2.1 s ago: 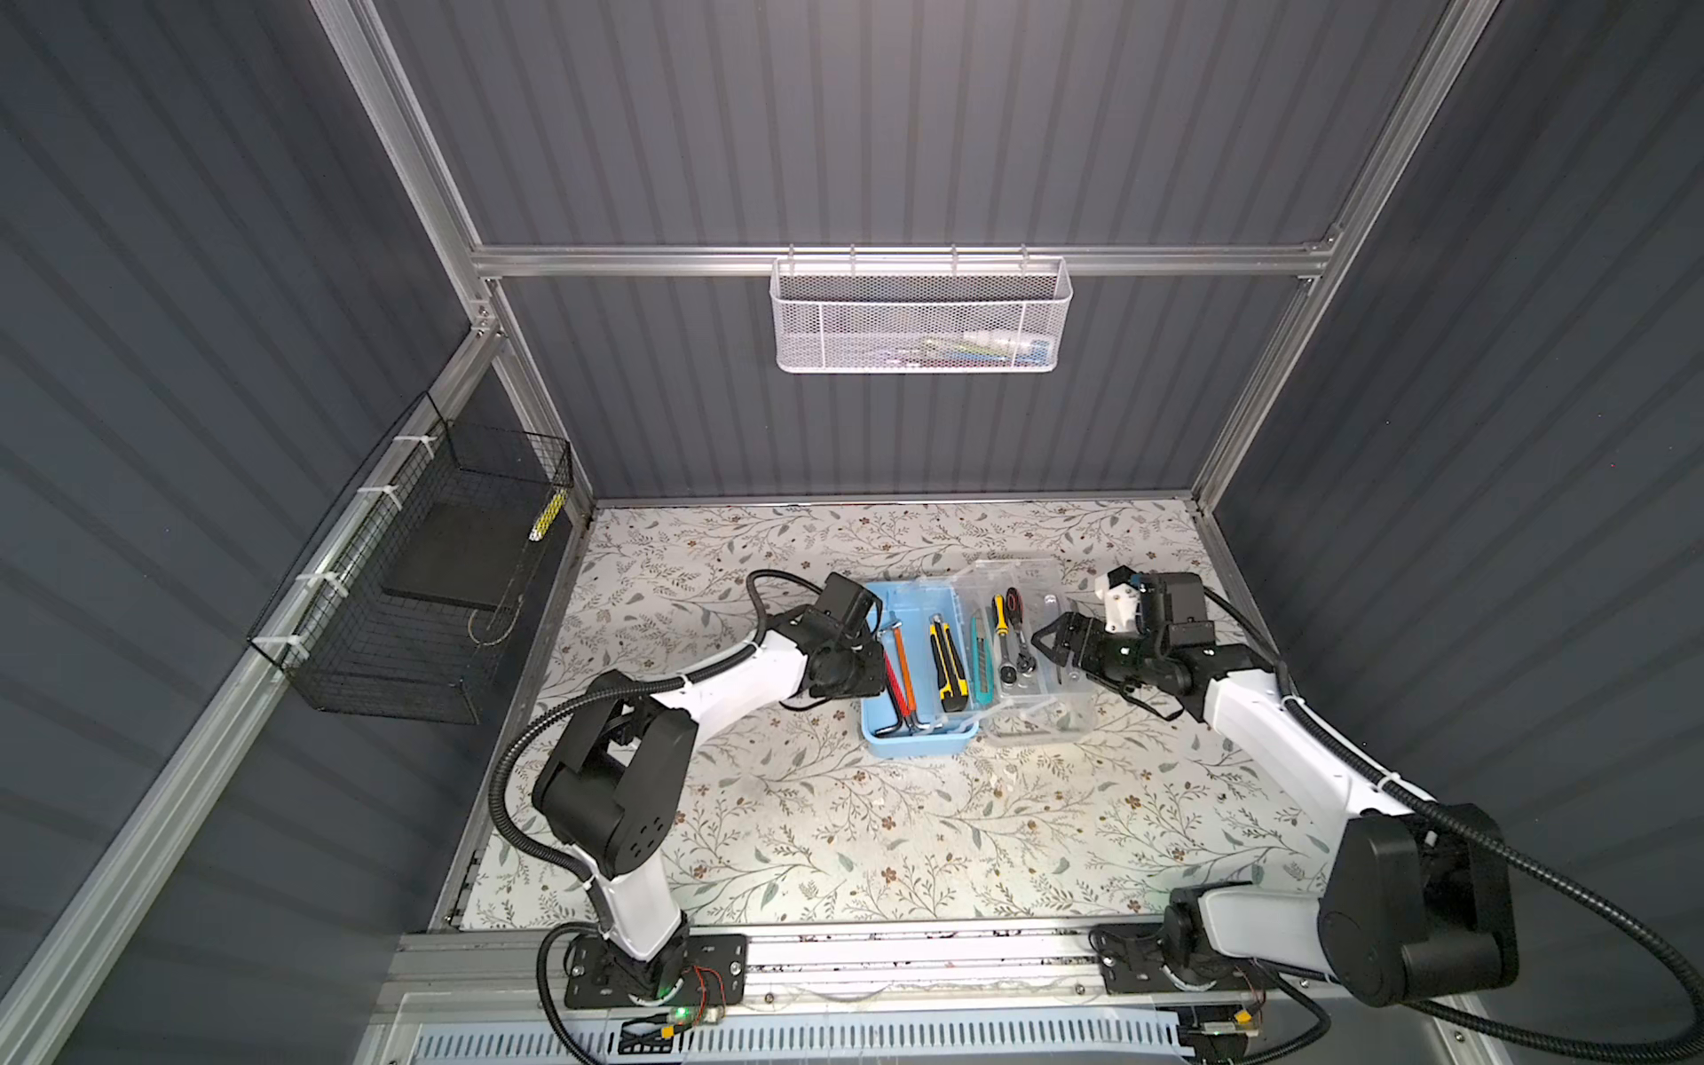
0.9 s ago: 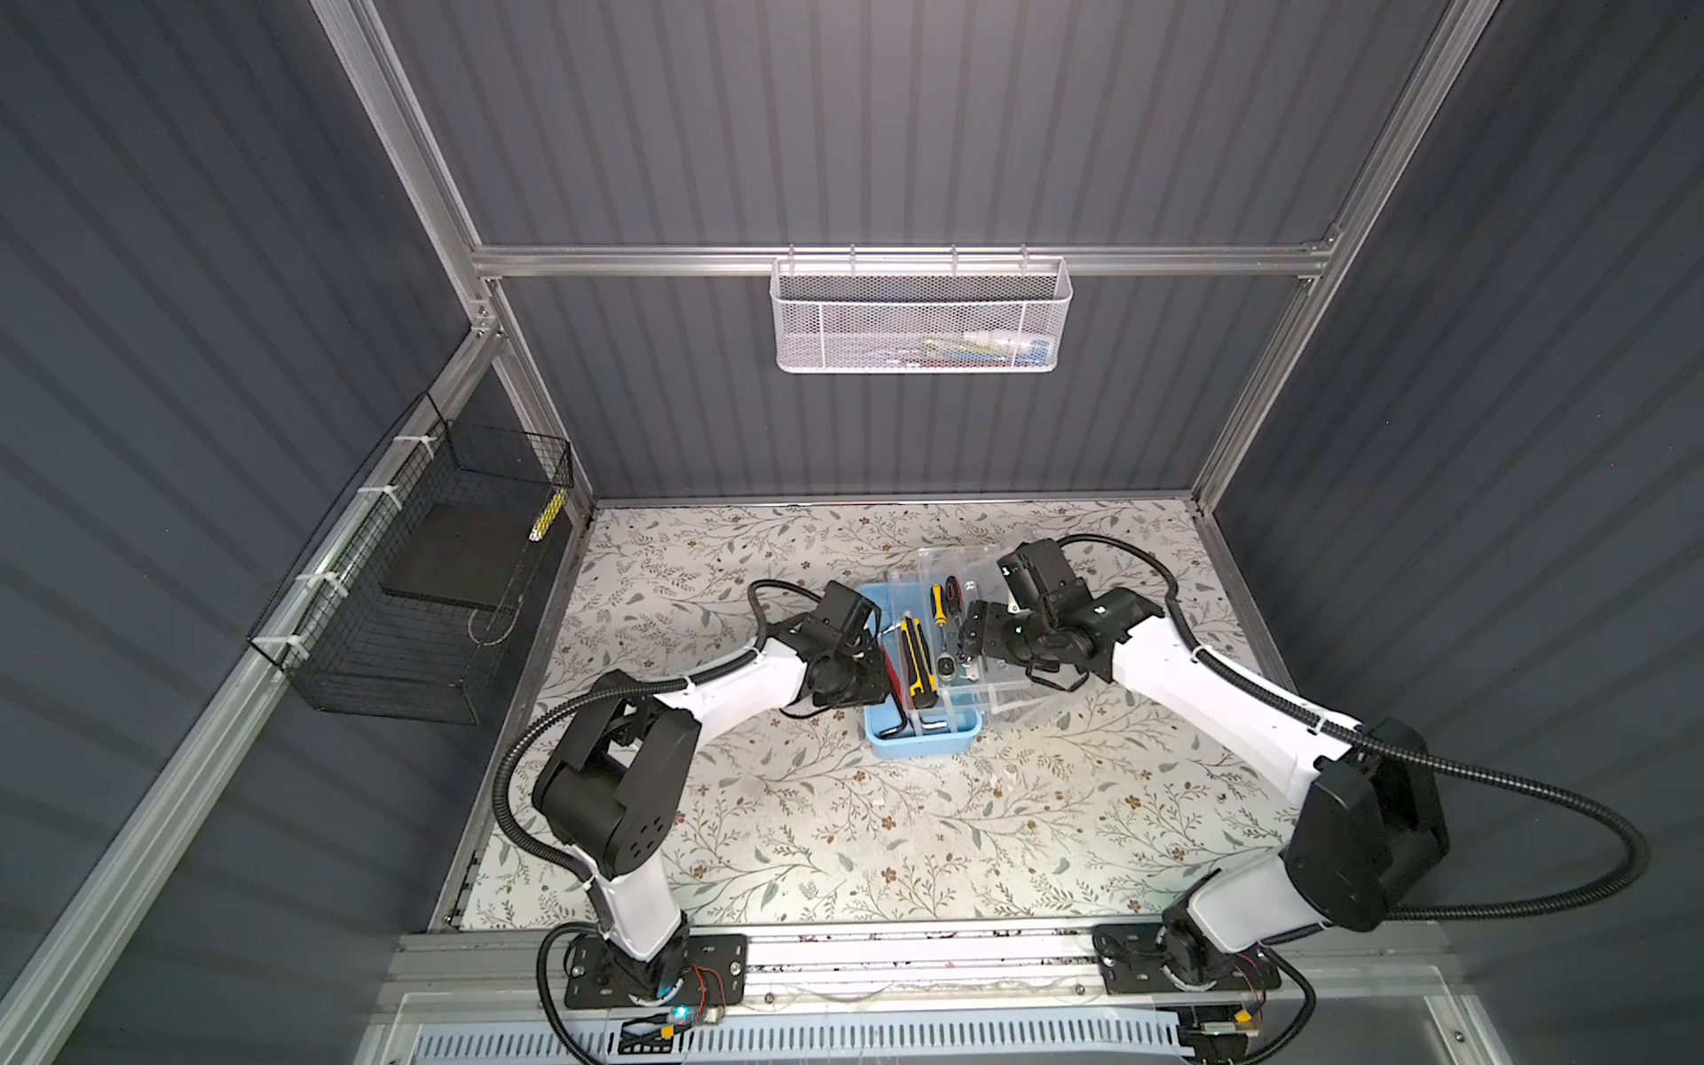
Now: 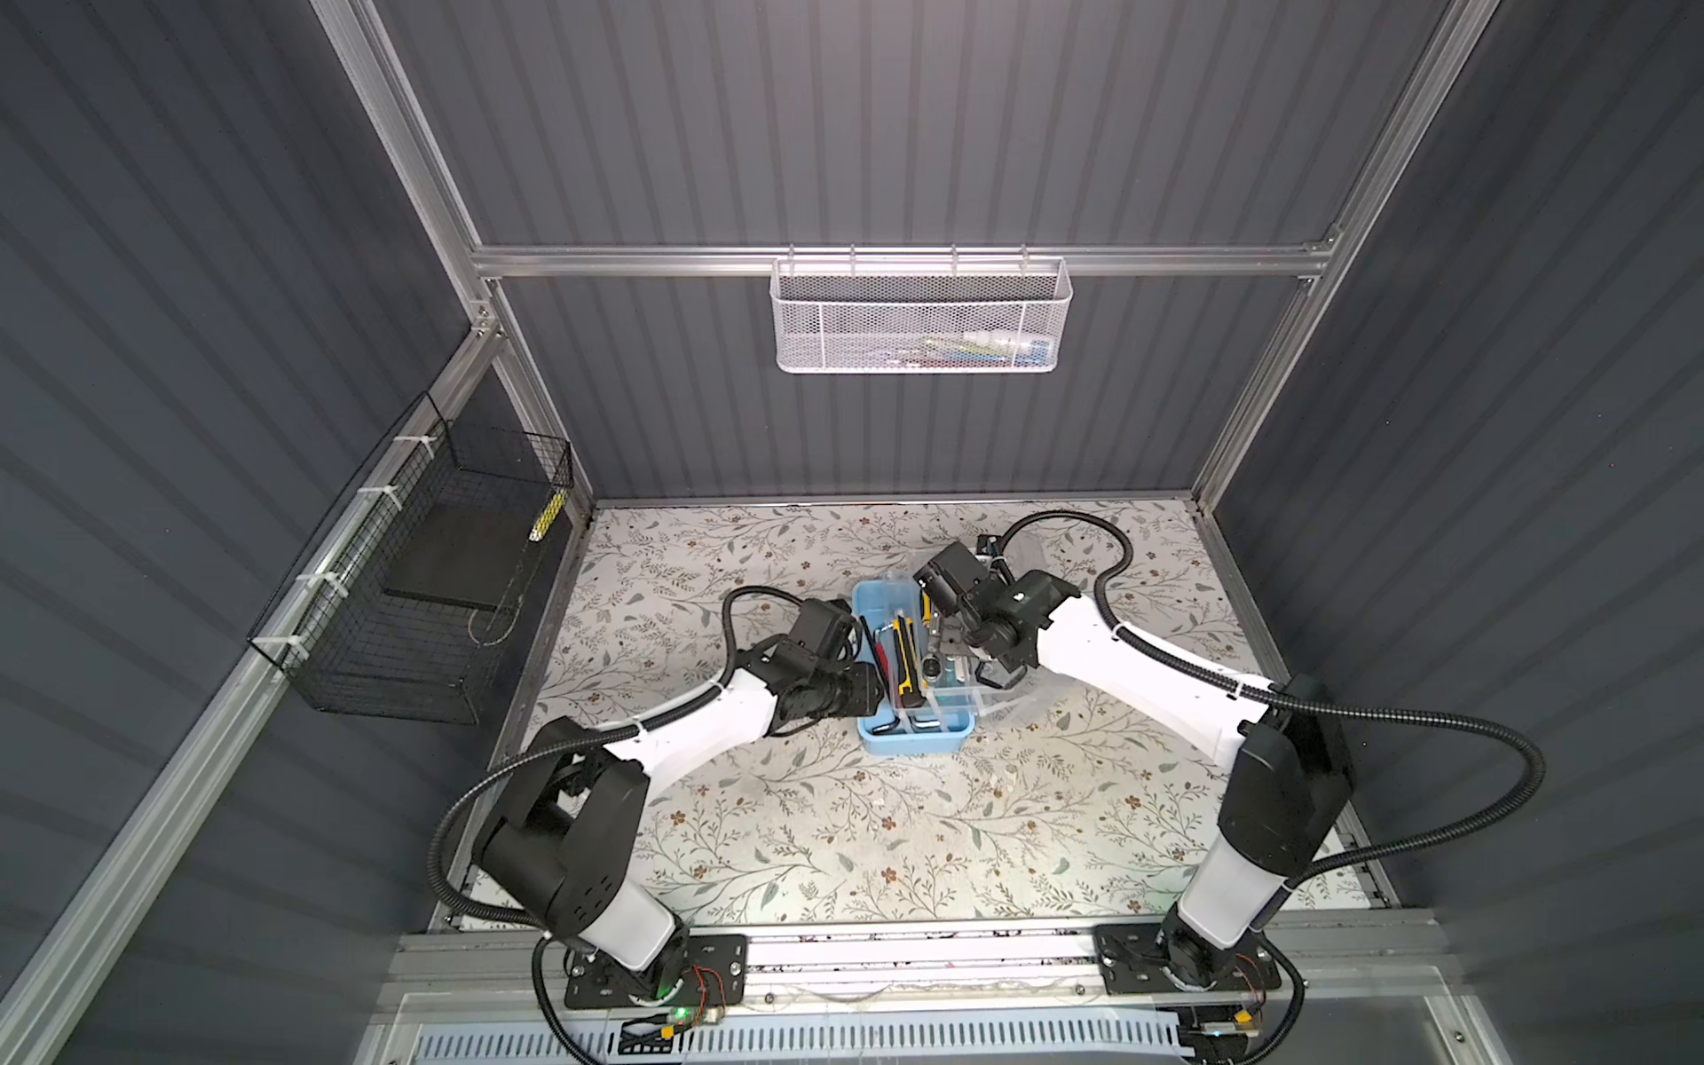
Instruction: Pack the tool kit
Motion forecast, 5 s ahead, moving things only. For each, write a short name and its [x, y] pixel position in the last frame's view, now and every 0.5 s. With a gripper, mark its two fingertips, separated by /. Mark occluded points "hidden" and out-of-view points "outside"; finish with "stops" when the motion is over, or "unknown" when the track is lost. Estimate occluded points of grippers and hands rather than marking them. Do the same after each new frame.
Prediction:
blue toolbox with clear lid: [961, 652] [959, 650] [952, 648] [941, 645] [928, 645] [920, 649] [913, 660] [914, 663] [923, 663] [950, 663] [960, 664]
robot's left gripper: [854, 694]/[883, 694] [848, 691]/[878, 691] [845, 695]/[874, 696] [835, 685]/[869, 687] [832, 691]/[867, 693] [829, 699]/[864, 701] [826, 703]/[861, 706] [824, 707]/[860, 711] [838, 708]/[876, 714] [883, 712]/[923, 726] [867, 703]/[909, 728]
robot's right gripper: [945, 622]/[1003, 629] [940, 615]/[1000, 618] [926, 621]/[985, 622] [913, 613]/[976, 613] [883, 607]/[947, 607] [844, 594]/[910, 596] [820, 588]/[887, 588] [910, 628]/[974, 627] [921, 626]/[981, 627] [959, 648]/[1019, 644] [976, 653]/[1037, 648]

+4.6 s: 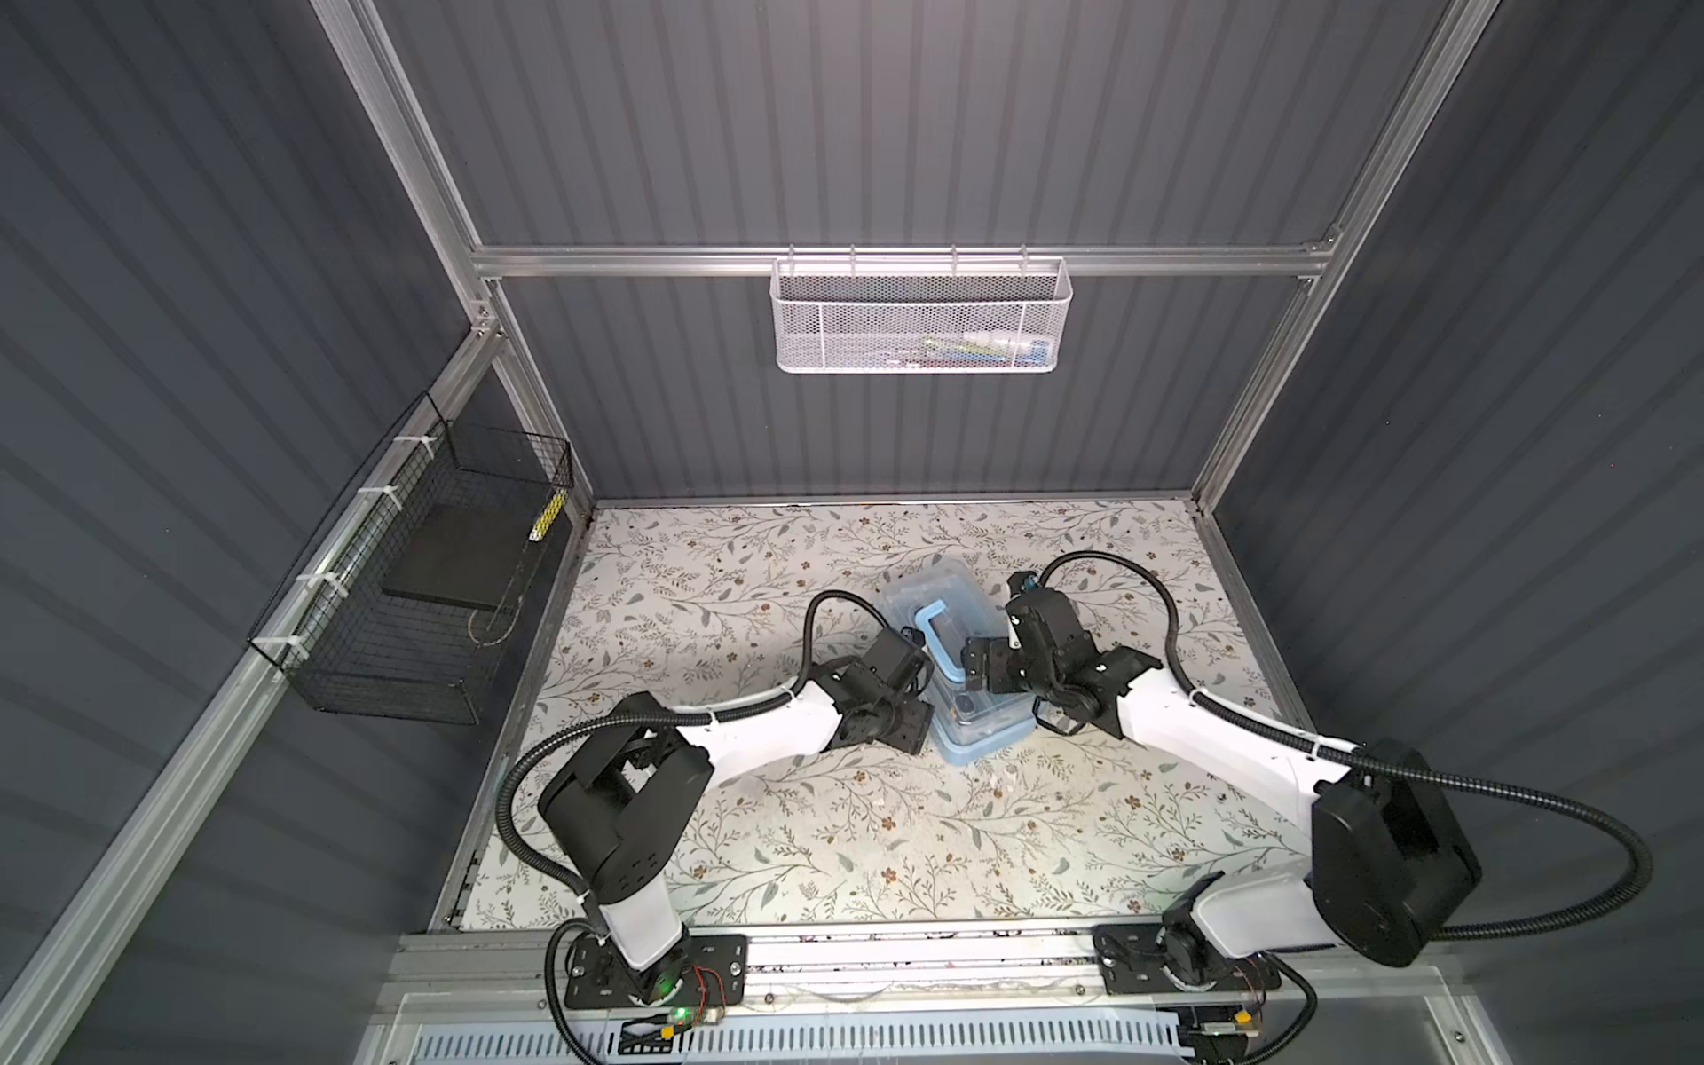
robot's left gripper: [883, 710]/[924, 726] [867, 704]/[909, 730] [876, 705]/[919, 734] [877, 694]/[927, 722] [871, 682]/[927, 708] [863, 679]/[921, 702] [849, 661]/[911, 680] [846, 653]/[909, 673] [850, 652]/[912, 671] stops

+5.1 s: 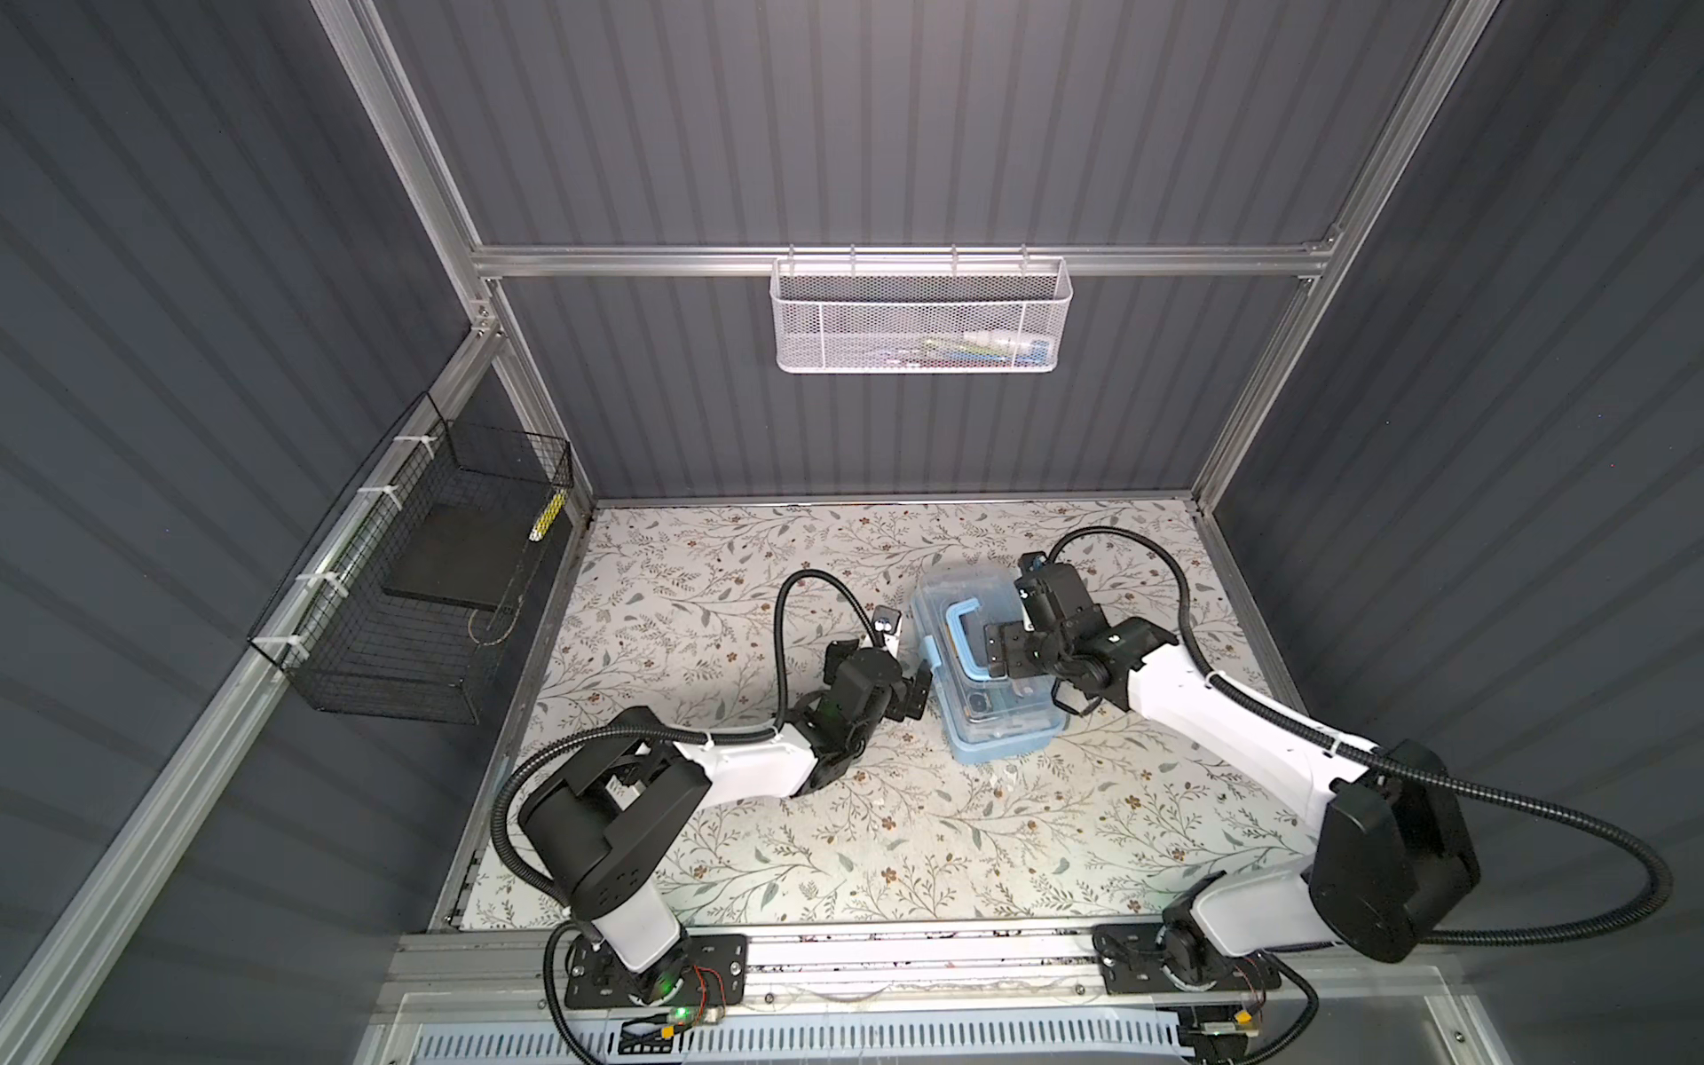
robot's right gripper: [990, 638]/[1051, 629] [996, 611]/[1011, 610] [933, 633]/[937, 632] [928, 644]/[930, 644] stops

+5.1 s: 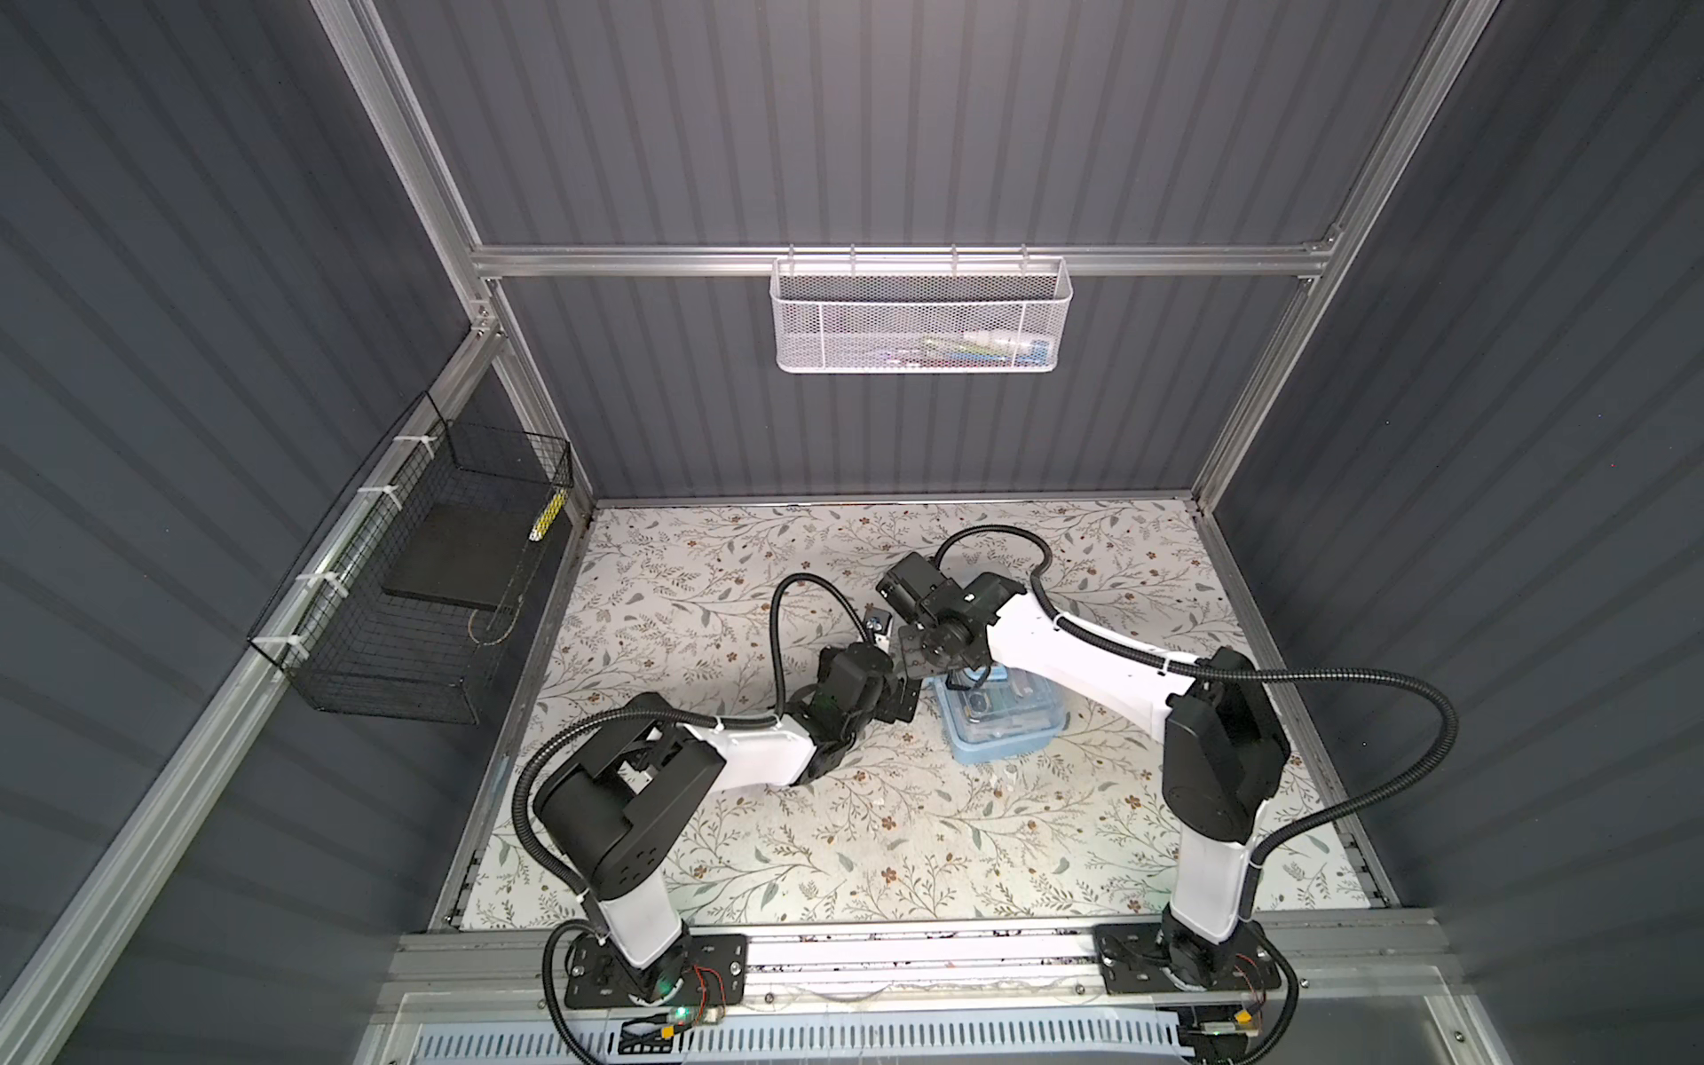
robot's left gripper: [855, 654]/[915, 674] [855, 656]/[915, 675] [860, 655]/[919, 674] [860, 657]/[920, 676] [861, 656]/[921, 674] [862, 655]/[922, 674] [863, 653]/[923, 671] [865, 645]/[926, 664] [873, 643]/[933, 663] [868, 640]/[929, 661] [879, 671]/[929, 705]
robot's right gripper: [931, 650]/[931, 650] [931, 650]/[931, 650] [930, 654]/[930, 654] [929, 656]/[929, 656] [928, 655]/[929, 655] [935, 629]/[937, 629] [977, 644]/[978, 644] [970, 640]/[970, 640] stops

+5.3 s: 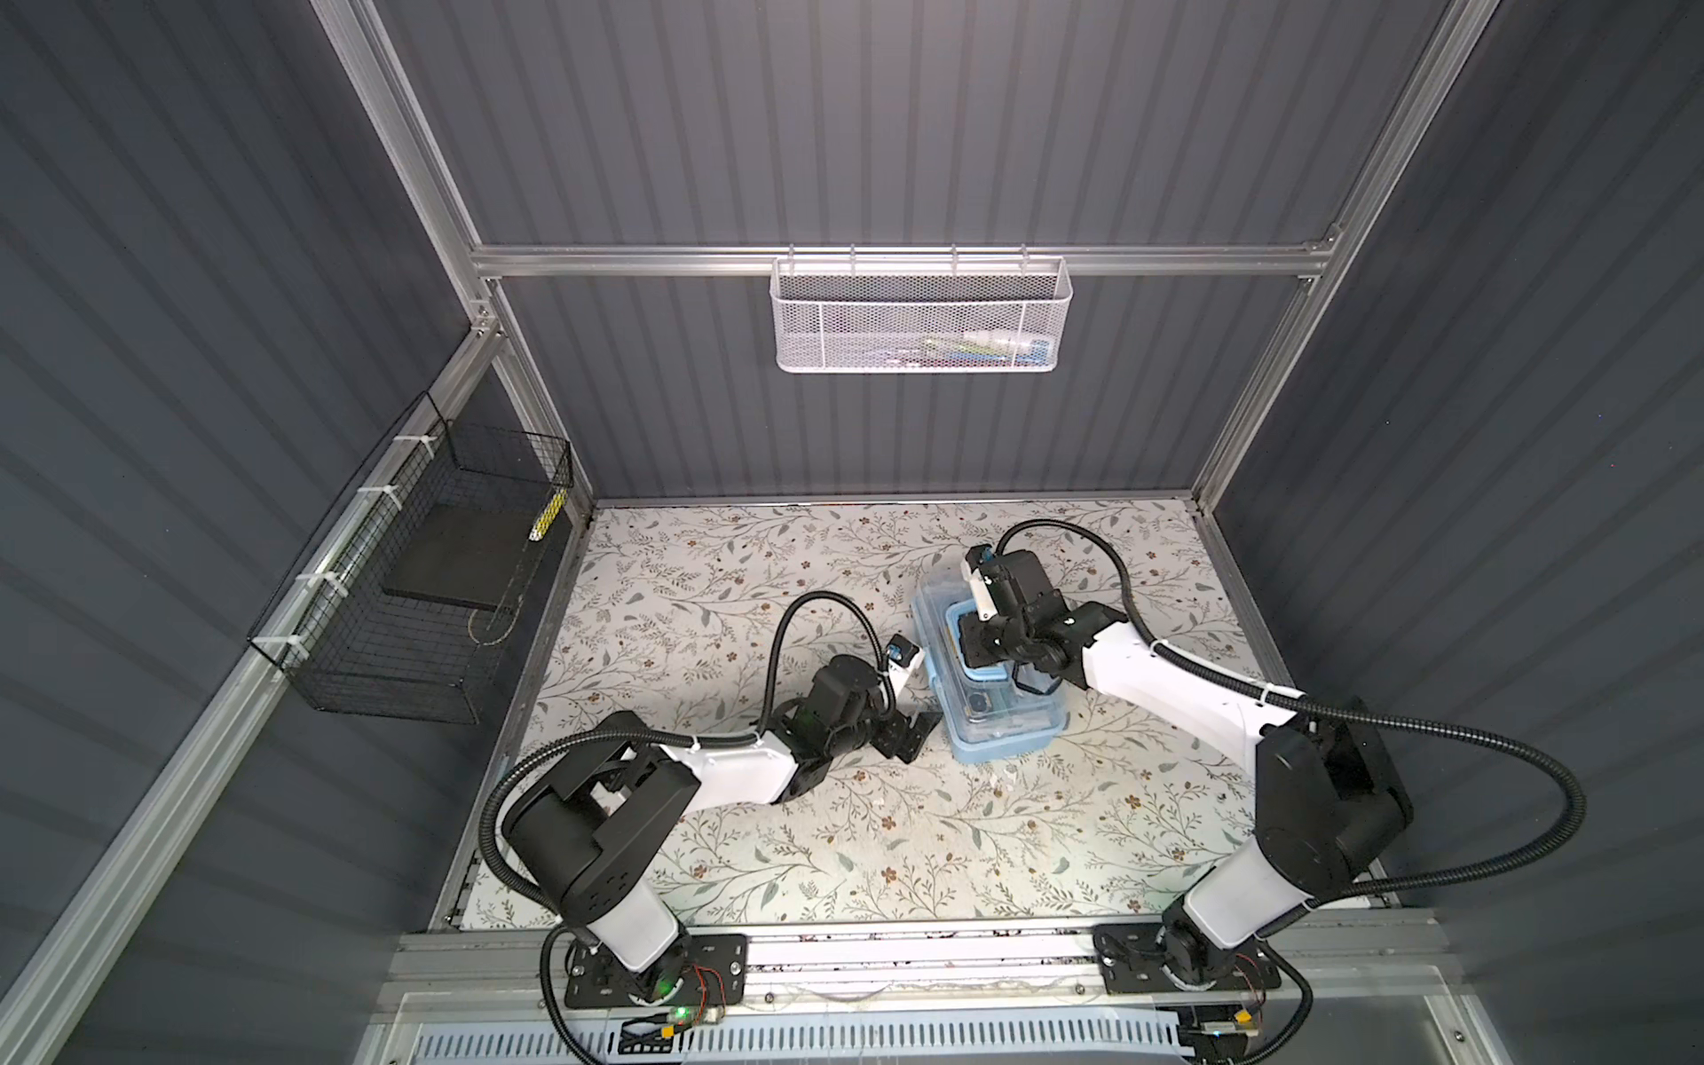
robot's left gripper: [892, 679]/[940, 717] [903, 684]/[950, 726] [905, 686]/[953, 729] [888, 678]/[940, 719] [868, 681]/[923, 719] [859, 691]/[912, 727] [866, 689]/[918, 726] [868, 683]/[919, 718] [903, 677]/[939, 706] stops
robot's right gripper: [962, 631]/[966, 630] [953, 635]/[957, 634] [951, 641]/[960, 637] [940, 645]/[964, 638] [928, 647]/[980, 633] [935, 641]/[991, 627] [944, 641]/[977, 635] [958, 627]/[990, 623] [996, 619]/[1031, 617] stops

